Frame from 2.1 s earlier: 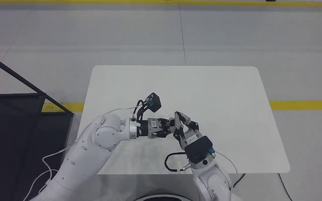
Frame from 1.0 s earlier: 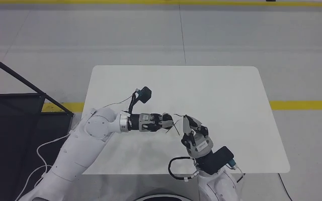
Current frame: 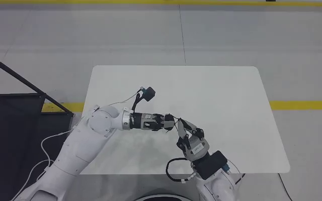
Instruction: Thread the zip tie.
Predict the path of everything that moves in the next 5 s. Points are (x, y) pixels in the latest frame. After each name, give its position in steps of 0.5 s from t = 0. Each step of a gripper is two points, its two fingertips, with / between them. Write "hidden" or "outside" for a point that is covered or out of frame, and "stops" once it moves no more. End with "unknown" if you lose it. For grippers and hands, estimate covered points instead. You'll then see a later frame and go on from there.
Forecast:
black zip tie: (176, 125) (176, 125) (176, 125) (176, 125) (175, 124) (175, 122) (174, 121) (173, 117) stops
robot's left gripper: (176, 123)/(176, 123) (175, 122)/(175, 123) (175, 122)/(175, 123) (175, 122)/(175, 123) (175, 122)/(175, 123) (176, 122)/(176, 122) (174, 119)/(174, 119) (173, 115)/(173, 116) stops
robot's right gripper: (179, 119)/(179, 119) (174, 121)/(174, 121) (174, 119)/(175, 119) (173, 120)/(174, 120) (171, 120)/(171, 120) (170, 120)/(170, 120) (172, 120)/(172, 120) (174, 121)/(174, 121) (174, 121)/(174, 121) (175, 121)/(175, 120) (171, 122)/(171, 122)

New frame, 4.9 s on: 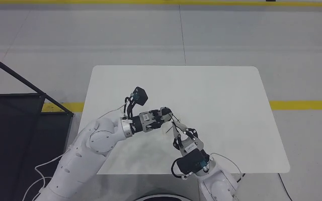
black zip tie: (173, 116) (175, 115) (174, 115) (174, 113) (173, 112) (173, 112) (172, 112) (170, 112) (171, 113) (173, 117) (173, 124)
black zip tie: (174, 122) (178, 119) (177, 119) (178, 118) (178, 114) (174, 114) (171, 116) (171, 115) (171, 115) (173, 118) (173, 124)
robot's left gripper: (173, 113)/(173, 113) (174, 114)/(175, 114) (174, 113)/(174, 113) (176, 114)/(176, 114) (173, 110)/(173, 110) (173, 111)/(173, 111) (172, 108)/(172, 109) (171, 110)/(171, 110) (171, 109)/(171, 110) (174, 114)/(174, 114) (173, 120)/(174, 120)
robot's right gripper: (171, 122)/(172, 122) (175, 119)/(176, 118) (175, 119)/(175, 119) (174, 118)/(174, 118) (171, 122)/(183, 115) (165, 128)/(189, 113) (167, 130)/(193, 112) (193, 155)/(231, 123) (186, 156)/(223, 122) (169, 161)/(189, 137) (169, 157)/(186, 135)

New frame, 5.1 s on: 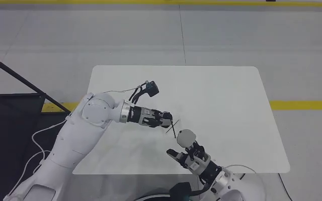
black zip tie: (173, 125) (173, 127) (173, 129) (174, 131) (175, 129) (175, 126) (177, 126) (179, 126) (180, 126) (181, 124) (178, 118)
black zip tie: (173, 126) (173, 128) (173, 129) (173, 131) (173, 129) (174, 127) (176, 126) (178, 126) (180, 126) (180, 124) (179, 119)
robot's left gripper: (173, 122)/(173, 122) (174, 125)/(174, 125) (175, 127)/(175, 127) (175, 127)/(175, 128) (176, 127)/(176, 127) (177, 124)/(177, 124) (178, 121)/(178, 121) (180, 122)/(180, 122) (181, 123)/(181, 123) (180, 121)/(181, 122) (178, 115)/(179, 115)
robot's right gripper: (168, 153)/(182, 133) (171, 137)/(175, 127) (170, 136)/(174, 128) (171, 132)/(171, 132) (172, 131)/(172, 131) (172, 131)/(172, 131) (173, 129)/(174, 129) (175, 128)/(175, 128) (177, 126)/(177, 126) (176, 128)/(178, 123) (175, 146)/(192, 120)

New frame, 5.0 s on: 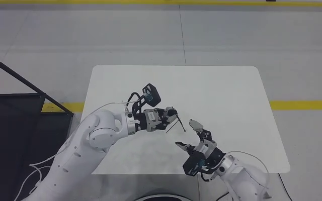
black zip tie: (178, 118) (178, 118) (177, 118) (178, 120) (178, 120) (178, 120) (180, 121) (182, 127) (179, 127) (171, 127) (171, 125)
black zip tie: (179, 119) (178, 119) (177, 119) (178, 120) (178, 121) (177, 122) (173, 125) (176, 129) (173, 129) (167, 129) (169, 124)
robot's left gripper: (178, 115)/(179, 115) (178, 115)/(178, 115) (177, 115)/(177, 116) (178, 116)/(178, 117) (178, 117)/(178, 118) (178, 118)/(178, 119) (172, 114)/(176, 122) (156, 106)/(153, 114) (154, 110)/(144, 112) (167, 110)/(165, 114) (168, 109)/(168, 112)
robot's right gripper: (175, 146)/(192, 120) (173, 149)/(195, 118) (175, 130)/(184, 117) (173, 129)/(182, 116) (177, 122)/(177, 122) (177, 121)/(177, 121) (178, 121)/(178, 121) (177, 126)/(177, 126) (176, 126)/(176, 125) (167, 128)/(167, 127) (169, 125)/(169, 124)

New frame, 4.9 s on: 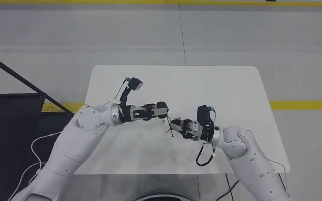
black zip tie: (172, 125) (171, 125) (171, 125) (170, 125) (169, 125) (170, 128) (176, 134) (182, 140) (185, 138) (182, 138) (178, 136)
black zip tie: (169, 124) (169, 123) (169, 123) (168, 122) (165, 114) (161, 107) (166, 111) (178, 117) (177, 118) (173, 118) (169, 119)
robot's left gripper: (168, 109)/(168, 111) (168, 111)/(168, 112) (167, 111)/(167, 111) (167, 111)/(167, 111) (164, 105)/(164, 105) (160, 100)/(160, 100) (157, 98)/(157, 98) (157, 98)/(156, 98) (154, 96)/(154, 96) (162, 111)/(151, 112) (171, 110)/(165, 110)
robot's right gripper: (169, 125)/(169, 125) (169, 125)/(169, 125) (169, 127)/(169, 126) (169, 128)/(169, 128) (168, 131)/(168, 131) (169, 133)/(169, 133) (173, 135)/(173, 134) (176, 139)/(176, 139) (180, 138)/(180, 137) (177, 138)/(177, 138) (174, 137)/(174, 137)

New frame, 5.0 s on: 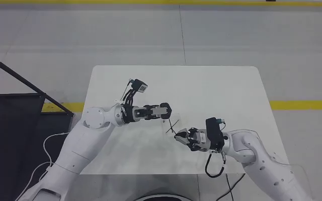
black zip tie: (178, 136) (178, 135) (176, 134) (175, 133) (175, 134) (174, 132) (186, 125) (186, 126) (181, 127) stops
black zip tie: (169, 119) (170, 116) (166, 113) (163, 110) (164, 112) (162, 113) (177, 110) (175, 114) (171, 114) (171, 117) (171, 121)
robot's left gripper: (171, 110)/(165, 110) (171, 108)/(171, 108) (166, 102)/(166, 102) (164, 101)/(164, 101) (164, 102)/(164, 102) (165, 102)/(161, 102) (140, 93)/(124, 92) (137, 95)/(120, 95) stops
robot's right gripper: (174, 137)/(174, 137) (175, 136)/(175, 136) (175, 138)/(175, 137) (175, 141)/(175, 140) (176, 142)/(176, 142) (171, 136)/(171, 135) (188, 126)/(188, 125) (189, 130)/(189, 130) (184, 130)/(184, 129) (183, 131)/(184, 128) (180, 136)/(184, 125)

